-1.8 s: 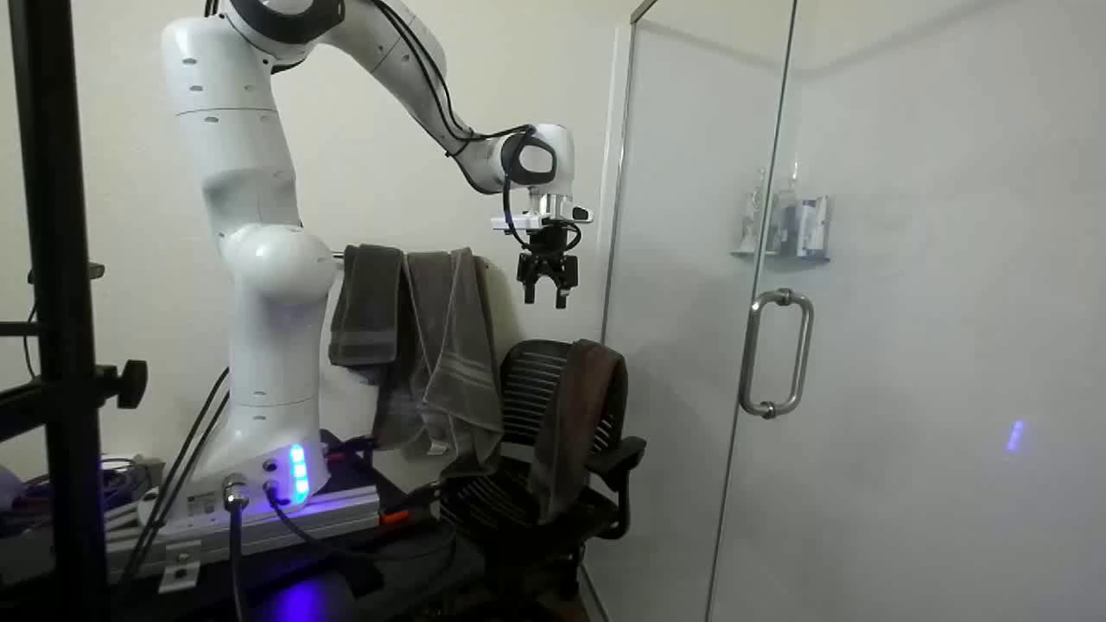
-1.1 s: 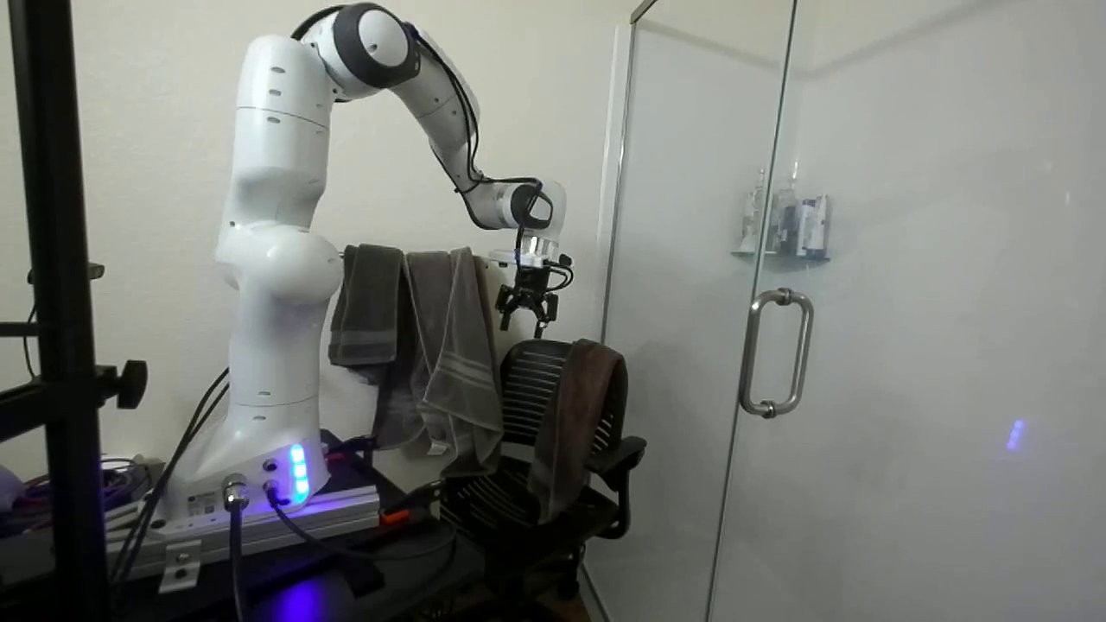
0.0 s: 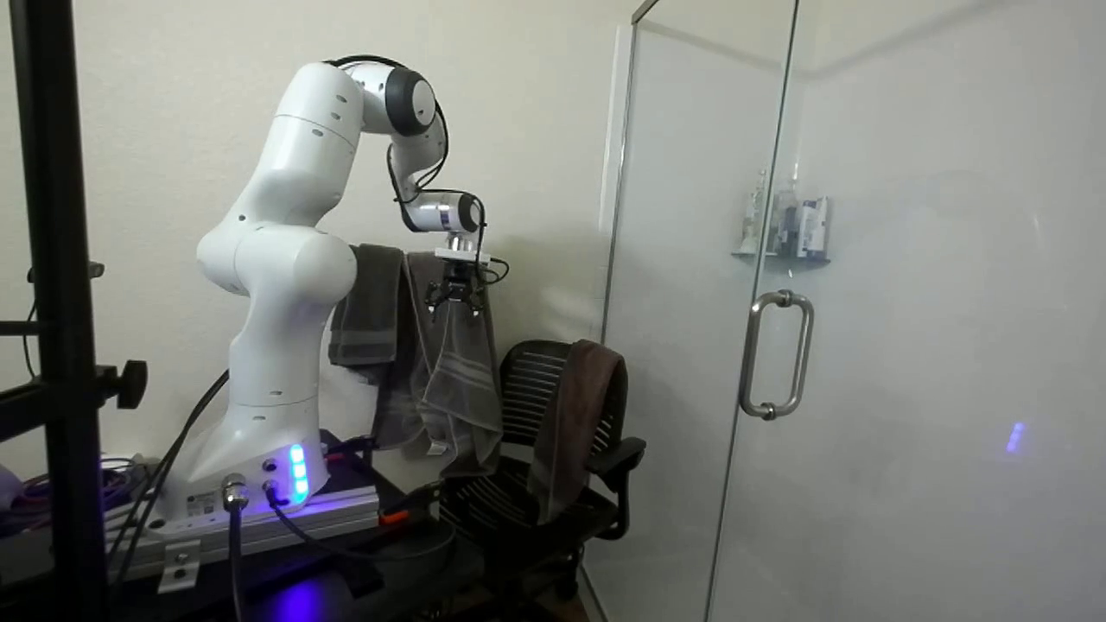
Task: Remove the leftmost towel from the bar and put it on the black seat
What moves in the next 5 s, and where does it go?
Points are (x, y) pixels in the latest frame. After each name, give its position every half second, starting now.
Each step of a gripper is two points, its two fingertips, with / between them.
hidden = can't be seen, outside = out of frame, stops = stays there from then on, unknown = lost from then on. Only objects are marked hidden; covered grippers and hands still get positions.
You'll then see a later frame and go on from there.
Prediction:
small dark gray towel: (366, 309) (366, 309) (366, 309) (366, 309) (367, 310) (368, 311) (371, 311) (373, 310) (385, 306) (402, 293) (409, 287)
gripper: (470, 325)/(436, 322) (413, 298)/(379, 304) (406, 296)/(371, 303) (407, 275)/(376, 286) (398, 265)/(369, 277) (404, 253)/(375, 263) (398, 255)/(375, 262) (385, 265)/(377, 266) (402, 259)/(398, 260) (432, 243)/(429, 245) (444, 229)/(441, 232)

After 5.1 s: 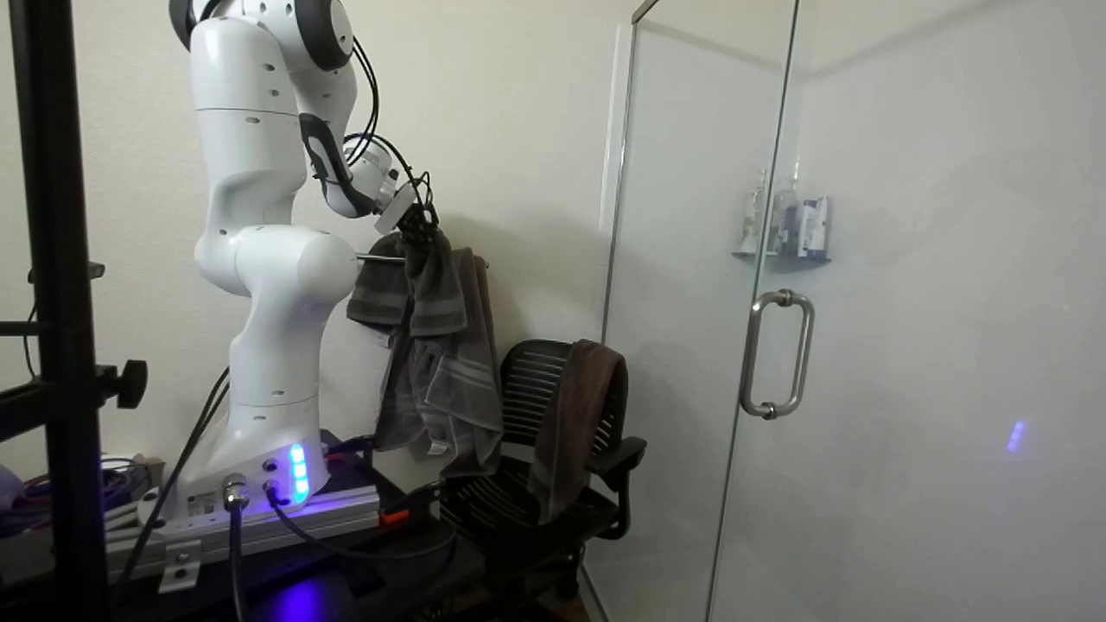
small dark gray towel: (410, 287) (413, 277) (409, 261) (408, 252) (410, 252) (416, 249) (417, 248) (417, 247) (417, 247) (412, 228) (428, 191)
gripper: (442, 237)/(439, 240) (440, 226)/(438, 229) (423, 191)/(421, 194) (426, 190)/(425, 192) (427, 192)/(426, 194) (437, 197)/(437, 198) (435, 198)/(435, 199) (435, 198)/(435, 199) (435, 198)/(435, 199) (423, 180)/(423, 180) (426, 125)/(429, 125)

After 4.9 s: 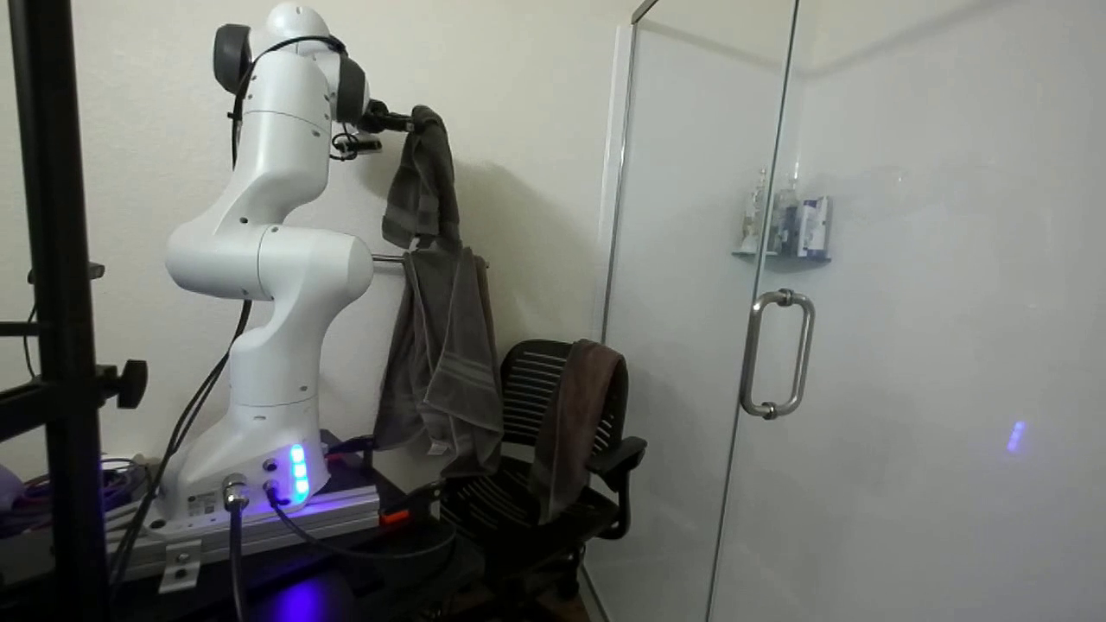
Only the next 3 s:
small dark gray towel: (423, 187) (459, 222) (466, 284) (479, 312) (497, 337) (508, 364) (510, 374)
gripper: (425, 131)/(427, 131) (444, 151)/(449, 151) (458, 235)/(462, 235) (463, 245)/(467, 245) (515, 252)/(520, 252) (516, 287)/(519, 288) (528, 282)/(532, 283)

